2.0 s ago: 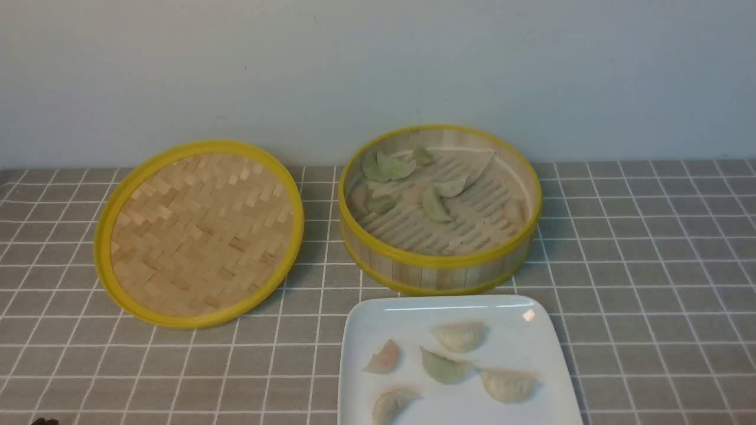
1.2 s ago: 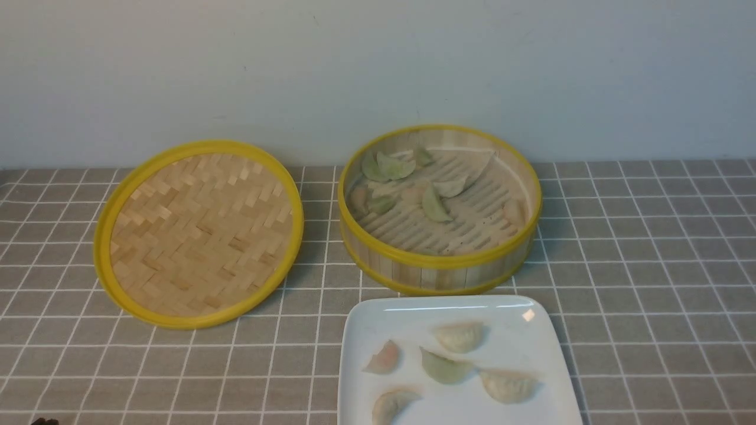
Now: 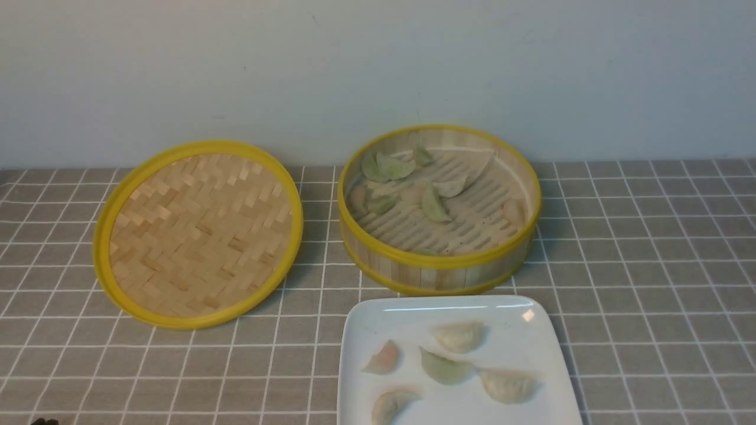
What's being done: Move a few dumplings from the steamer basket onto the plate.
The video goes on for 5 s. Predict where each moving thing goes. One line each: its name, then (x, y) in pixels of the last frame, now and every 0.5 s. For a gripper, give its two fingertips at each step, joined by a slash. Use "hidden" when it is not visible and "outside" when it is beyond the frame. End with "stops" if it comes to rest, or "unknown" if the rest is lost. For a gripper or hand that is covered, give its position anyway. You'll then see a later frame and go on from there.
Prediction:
pink dumpling: (514, 214) (514, 214) (514, 214) (514, 214) (513, 214) (502, 223) (460, 275) (423, 394) (422, 414) (429, 410) (429, 410)
robot's right gripper: outside (598, 133)/(599, 133) (510, 166)/(522, 162) (492, 205)/(526, 193) (489, 220)/(521, 205) (494, 215)/(506, 210) (443, 288)/(457, 282) (405, 383)/(443, 357) (395, 201)/(441, 178) (432, 224)/(460, 212) (414, 172)/(428, 168)

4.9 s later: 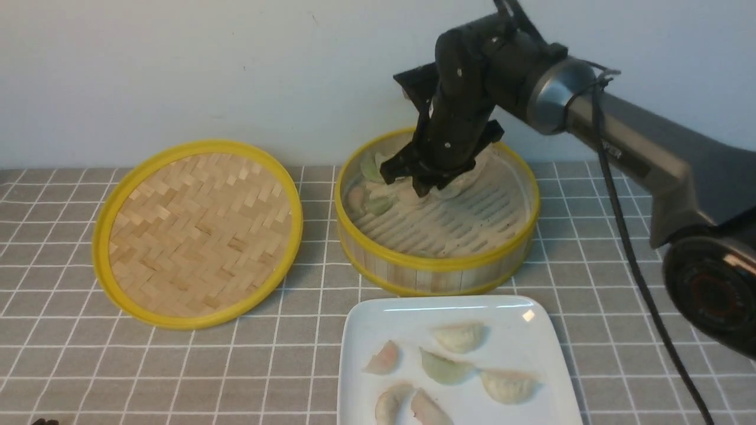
pink dumpling: (429, 410) (429, 410) (411, 413) (404, 414) stops
slim green dumpling: (433, 184) (425, 341) (434, 357) (437, 364) stops
white dumpling: (448, 188) hidden hidden (448, 188) (445, 178) (440, 163) (436, 148) (464, 161) (469, 351) (472, 406) (475, 417)
wide green dumpling: (445, 367) (445, 367) (444, 387) (444, 394) stops
robot's right gripper: (423, 187)/(437, 183) (424, 338)/(440, 331) (424, 375)/(467, 348) (421, 155)/(464, 138) (428, 186)/(467, 174) (429, 189)/(456, 182) (440, 152)/(453, 148) (465, 151)/(481, 148) (494, 381)/(510, 375) (455, 411)/(496, 394) (573, 197)/(573, 197)

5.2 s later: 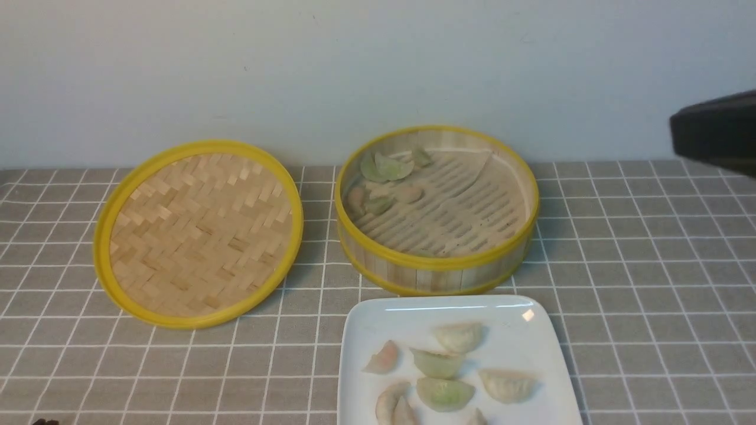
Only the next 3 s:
robot's right gripper: (685, 130)/(685, 130) outside outside outside outside stops

